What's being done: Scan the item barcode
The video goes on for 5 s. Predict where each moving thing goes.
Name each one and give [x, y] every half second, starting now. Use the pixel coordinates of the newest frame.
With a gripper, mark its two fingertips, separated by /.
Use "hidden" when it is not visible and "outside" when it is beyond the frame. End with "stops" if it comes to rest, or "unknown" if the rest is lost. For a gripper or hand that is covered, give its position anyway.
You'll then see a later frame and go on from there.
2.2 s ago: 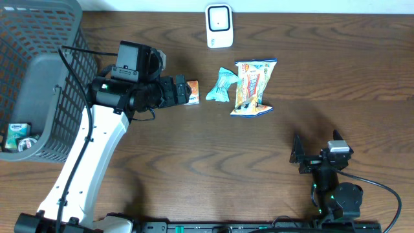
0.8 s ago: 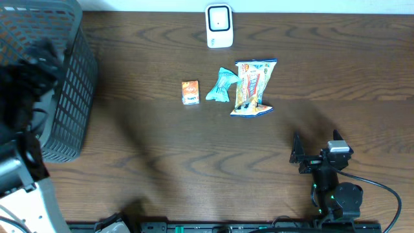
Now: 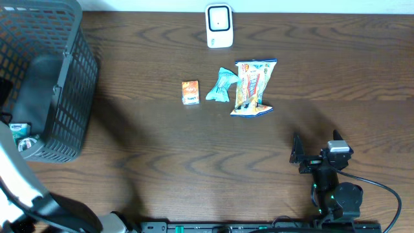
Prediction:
teal tissue pack: [17, 135] [17, 135] hidden hidden [20, 120] [13, 77] [112, 41] hidden [219, 115] stops
robot's left gripper: outside outside/[10, 103] [7, 138]/[25, 115] [16, 142]/[31, 123] [25, 128]/[26, 127] outside [118, 19]/[119, 18] [223, 69]/[225, 69] [209, 89]/[231, 91] [158, 44]/[185, 41] outside/[6, 41]

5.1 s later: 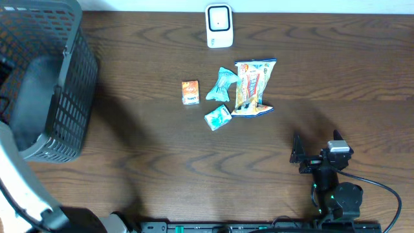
dark green box with round label: hidden hidden hidden hidden hidden hidden hidden [25, 97] [67, 19] [111, 49] [154, 79]
robot's left gripper: outside/[0, 59] [12, 126]/[33, 104] [33, 142]/[53, 121] [39, 144]/[58, 123] [30, 142]/[50, 121] [42, 152]/[59, 130] [46, 146]/[57, 132] [17, 100]/[27, 82] [62, 26]/[73, 11] [162, 57]/[181, 55] [162, 83]/[183, 83]

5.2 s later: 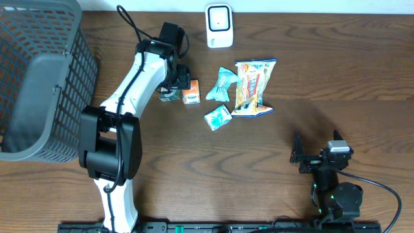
robot's left gripper: [160, 84]/[184, 84] [127, 75]/[161, 70] [100, 101]/[137, 89] [97, 118]/[132, 101] stops
robot's right gripper: [297, 133]/[332, 131] [297, 133]/[332, 131] [297, 133]/[332, 131] [295, 129]/[330, 123] [306, 150]/[343, 128] [305, 110]/[349, 88] [264, 68]/[285, 47] [255, 79]/[268, 67] [255, 84]/[267, 76] [251, 66]/[268, 60] [246, 71]/[271, 70]

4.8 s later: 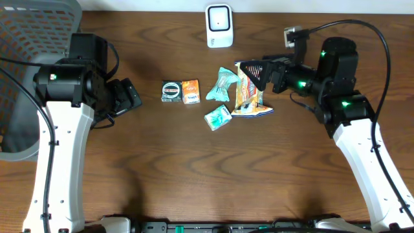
yellow snack bag: [254, 88] [254, 88] [254, 88] [254, 88] [254, 88] [257, 93] [261, 100] stops
robot's right gripper: [242, 67]/[262, 62] [259, 63]/[290, 61] [252, 79]/[281, 77] [262, 76]/[279, 77] [258, 73]/[258, 73] [259, 95]/[259, 95] [267, 87]/[268, 87] [269, 98]/[269, 98] [267, 103]/[267, 103] [266, 100]/[266, 100] [263, 104]/[263, 104]

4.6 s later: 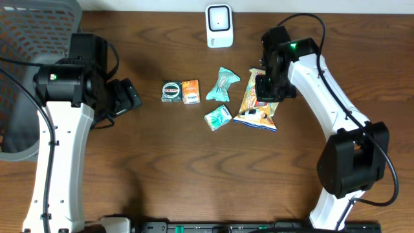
yellow snack bag: [261, 100] [261, 100] [264, 107] [264, 108] [265, 109] [266, 110] [267, 112] [268, 113] stops
robot's right gripper: [266, 100]/[266, 100] [263, 110]/[263, 110] [270, 117]/[270, 117] [261, 110]/[261, 110] [269, 129]/[269, 129] [279, 118]/[279, 118] [283, 132]/[283, 132] [271, 80]/[274, 80] [265, 102]/[267, 103] [274, 102]/[278, 102] [268, 132]/[276, 132]

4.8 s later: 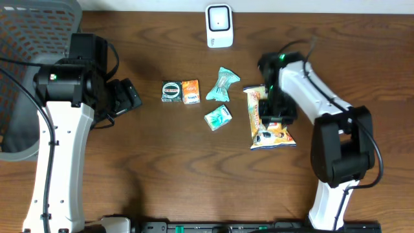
yellow snack bag: [269, 116] [269, 116] [269, 116] [269, 116] [269, 116] [269, 116] [279, 101] [290, 85] [289, 84] [270, 102] [262, 107]
robot's right gripper: [268, 128]/[280, 128] [270, 111]/[281, 112] [282, 88]/[312, 93] [282, 93]/[313, 95] [288, 94]/[318, 94] [268, 109]/[291, 107] [265, 119]/[266, 119] [287, 92]/[287, 92] [294, 91]/[295, 91] [245, 106]/[267, 100] [276, 73]/[306, 71]

